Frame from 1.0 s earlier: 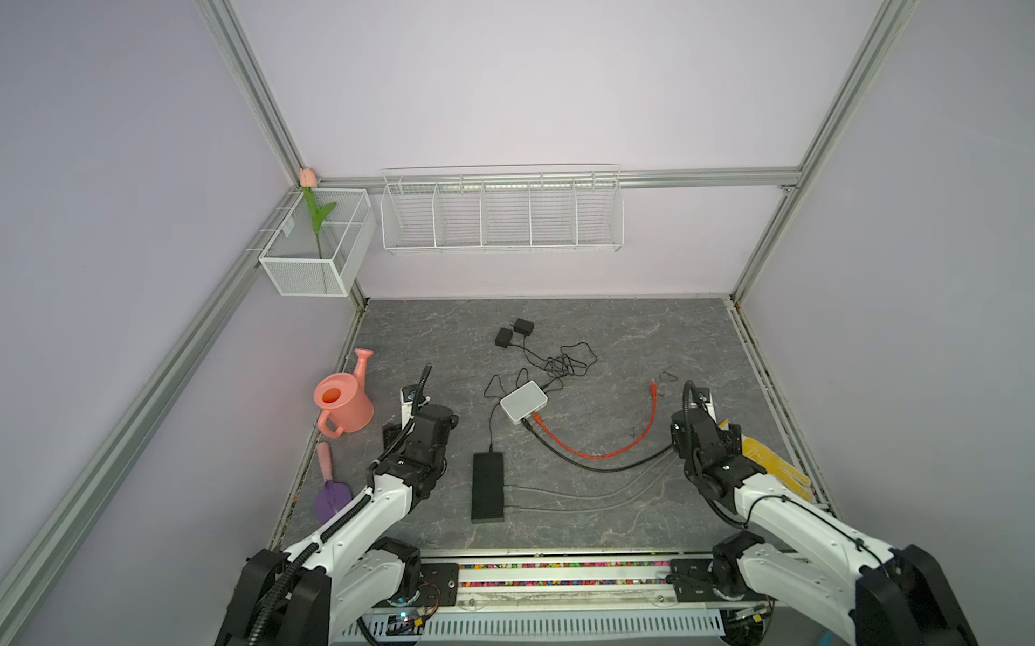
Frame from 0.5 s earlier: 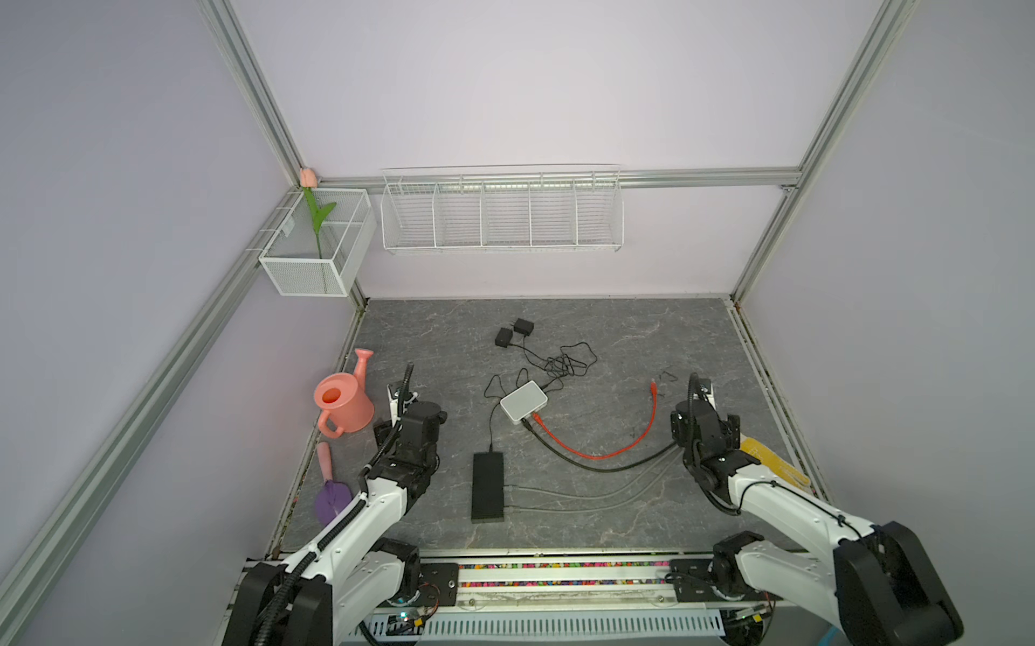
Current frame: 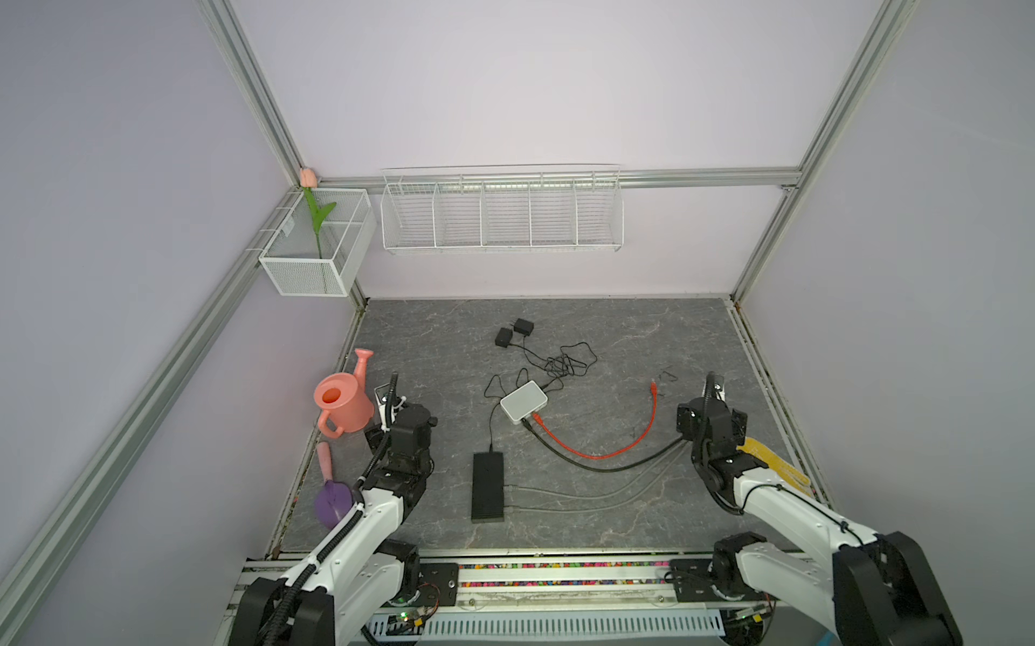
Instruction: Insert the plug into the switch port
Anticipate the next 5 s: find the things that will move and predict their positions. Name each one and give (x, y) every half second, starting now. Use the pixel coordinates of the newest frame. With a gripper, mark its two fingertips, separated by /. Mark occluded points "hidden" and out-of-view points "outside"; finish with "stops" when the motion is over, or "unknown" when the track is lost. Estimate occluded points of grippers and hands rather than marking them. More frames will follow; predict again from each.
left gripper: (377, 423)/(420, 420) (371, 419)/(415, 412) (369, 410)/(406, 392) (368, 408)/(406, 389) (364, 415)/(404, 394) (379, 406)/(425, 392) (391, 395)/(437, 388) (386, 376)/(427, 365) (395, 381)/(437, 376) stops
right gripper: (682, 413)/(728, 413) (684, 407)/(730, 407) (681, 391)/(724, 394) (681, 390)/(725, 394) (674, 388)/(717, 389) (671, 387)/(712, 385) (668, 385)/(707, 380) (663, 386)/(703, 380) (661, 386)/(702, 380) (671, 383)/(710, 380) (671, 383)/(712, 380)

